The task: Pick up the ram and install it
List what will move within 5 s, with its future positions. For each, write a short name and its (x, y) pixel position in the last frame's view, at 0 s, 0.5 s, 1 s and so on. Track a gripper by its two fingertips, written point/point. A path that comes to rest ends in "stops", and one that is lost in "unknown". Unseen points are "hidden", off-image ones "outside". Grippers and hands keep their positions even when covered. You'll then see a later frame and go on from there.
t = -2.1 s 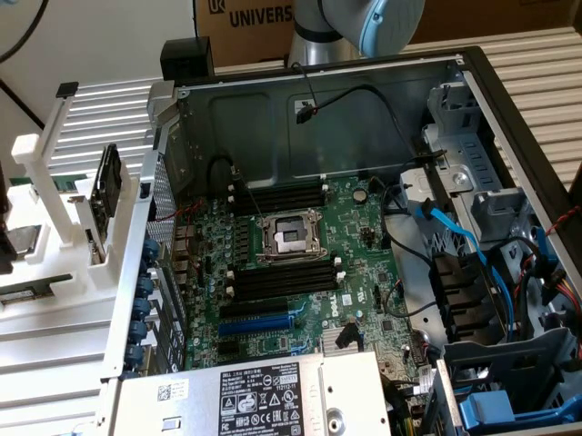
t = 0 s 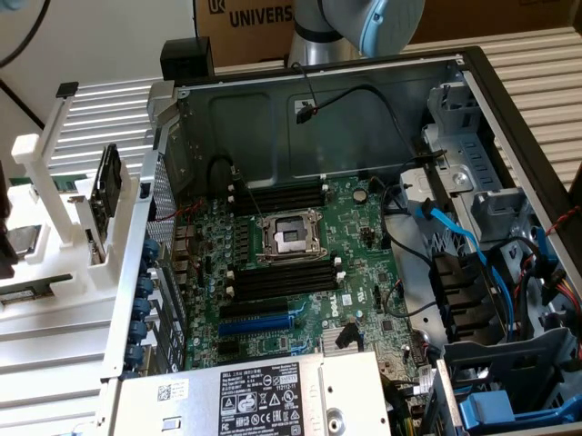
black robot gripper: (8, 276)/(14, 261) (12, 280)/(18, 264) (17, 285)/(22, 268) (21, 288)/(26, 271) (24, 290)/(30, 274) (28, 291)/(33, 276) (31, 291)/(36, 277) (33, 291)/(37, 278) (34, 290)/(38, 279) stops

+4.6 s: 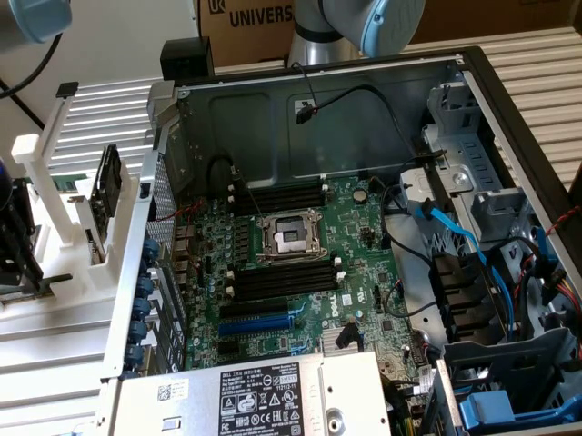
green RAM stick: (21, 290) (21, 290) (21, 291) (20, 290) (20, 290) (17, 282) (14, 273) (11, 263) (7, 248) (3, 231) (0, 218)
black robot gripper: (35, 290)/(37, 281) (35, 289)/(37, 283) (35, 289)/(36, 285) (34, 288)/(36, 284) (33, 287)/(35, 284) (28, 280)/(30, 276) (23, 271)/(25, 267) (17, 262)/(19, 258) (11, 246)/(12, 242) (4, 228)/(5, 225) (0, 218)/(0, 214)

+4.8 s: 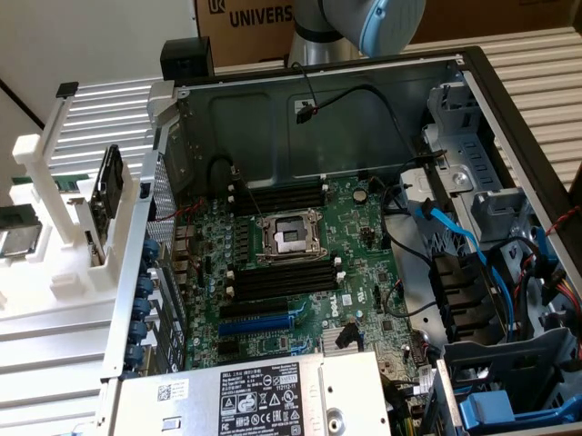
green RAM stick: (0, 221) (0, 213) (0, 206) (0, 197) (0, 187) (0, 179) (0, 168) (5, 157) (16, 145) (32, 133) (65, 122)
black robot gripper: (0, 218)/(0, 214) outside outside outside outside outside outside (10, 153)/(13, 149) (22, 141)/(24, 137) (38, 129)/(40, 124) (71, 116)/(73, 112)

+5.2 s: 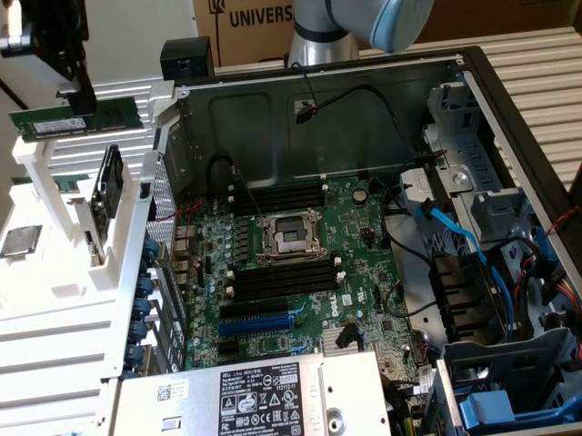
green RAM stick: (77, 119) (101, 116) (123, 113) (145, 110) (167, 108) (192, 104) (220, 101) (253, 99) (263, 107) (269, 119) (274, 130)
black robot gripper: (85, 114)/(86, 109) (109, 111)/(111, 106) (132, 108)/(134, 104) (155, 105)/(156, 101) (177, 102)/(178, 98) (203, 100)/(204, 95) (232, 98)/(233, 93) (265, 97)/(266, 92) (275, 104)/(275, 99) (281, 116)/(281, 112) (286, 129)/(286, 124)

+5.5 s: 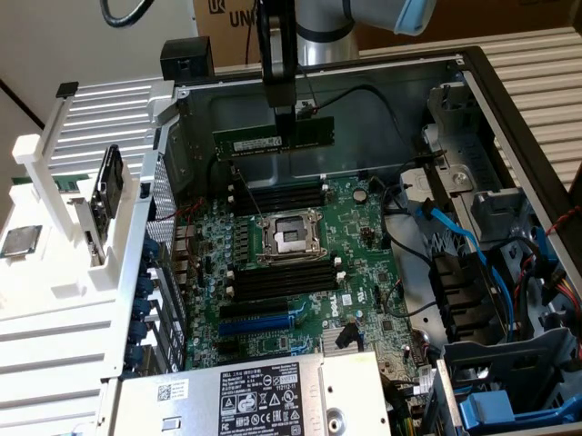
green RAM stick: (275, 138) (273, 142) (273, 148) (274, 155) stops
black robot gripper: (286, 135)/(286, 131) (285, 139)/(285, 135) (285, 145)/(285, 140) (286, 152)/(286, 147) (286, 152)/(286, 148) (285, 153)/(285, 148) stops

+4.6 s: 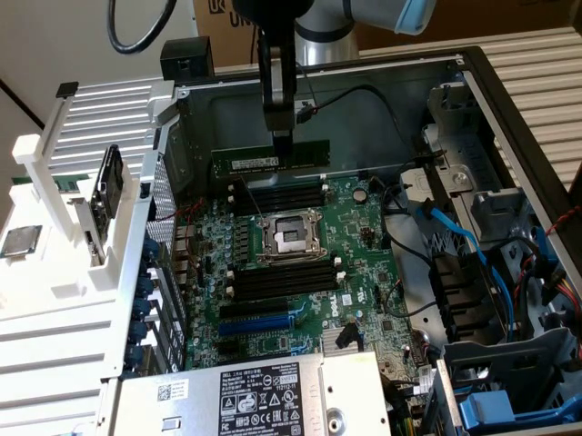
green RAM stick: (271, 159) (271, 159) (273, 157) (274, 157) (274, 158) (275, 166) (276, 173) (276, 178) (276, 183) (277, 190) (278, 196)
black robot gripper: (283, 156)/(283, 152) (283, 156)/(283, 151) (285, 155)/(285, 150) (286, 154)/(286, 149) (286, 155)/(286, 151) (287, 163)/(287, 158) (288, 170)/(288, 165) (288, 176)/(288, 171) (288, 181)/(288, 176) (289, 187)/(289, 182) (289, 193)/(289, 188)

